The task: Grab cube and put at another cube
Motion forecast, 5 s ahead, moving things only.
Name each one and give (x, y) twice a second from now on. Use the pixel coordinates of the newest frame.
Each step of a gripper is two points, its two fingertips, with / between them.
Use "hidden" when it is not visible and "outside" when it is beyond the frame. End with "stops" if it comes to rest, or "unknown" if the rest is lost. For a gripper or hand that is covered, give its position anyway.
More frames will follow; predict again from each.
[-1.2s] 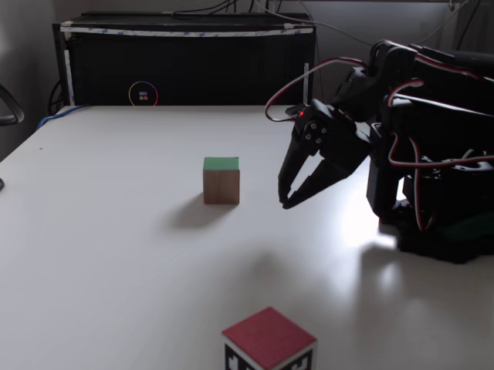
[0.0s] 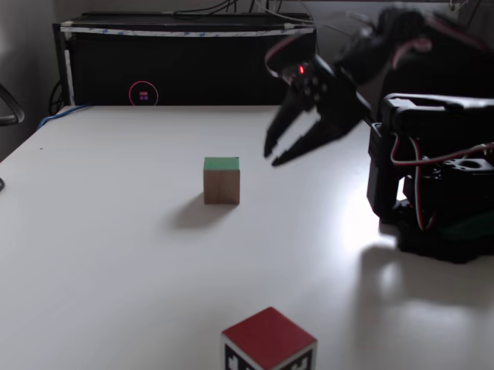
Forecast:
wooden cube with green top: (222, 180) (222, 180) (222, 180) (222, 180) (222, 180) (221, 179) (224, 164) (229, 140) (245, 128) (264, 145) (294, 192)
gripper: (272, 167)/(267, 163) (247, 126)/(208, 113) (243, 147)/(193, 139) (250, 165)/(197, 160) (241, 181)/(189, 181) (239, 188)/(201, 188) (235, 183)/(203, 182) (243, 152)/(209, 144) (260, 141)/(219, 129) (280, 152)/(233, 143) (314, 198)/(266, 201)

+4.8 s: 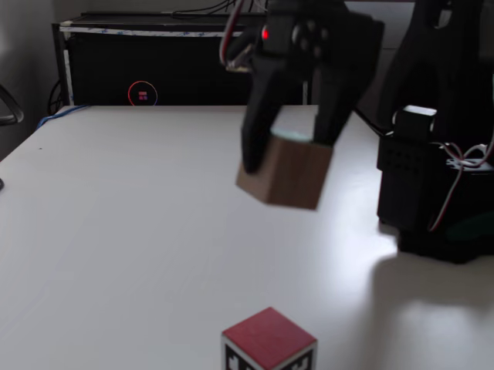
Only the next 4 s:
wooden cube with green top: (286, 169) (306, 226) (279, 291) (267, 291) (269, 301) (267, 304) (266, 308) stops
gripper: (305, 179)/(256, 177) (325, 230)/(277, 241) (303, 291)/(249, 309) (289, 292)/(235, 310) (291, 297)/(237, 316) (289, 303)/(233, 323) (298, 308)/(223, 336) (293, 263)/(191, 281) (244, 94)/(173, 67)

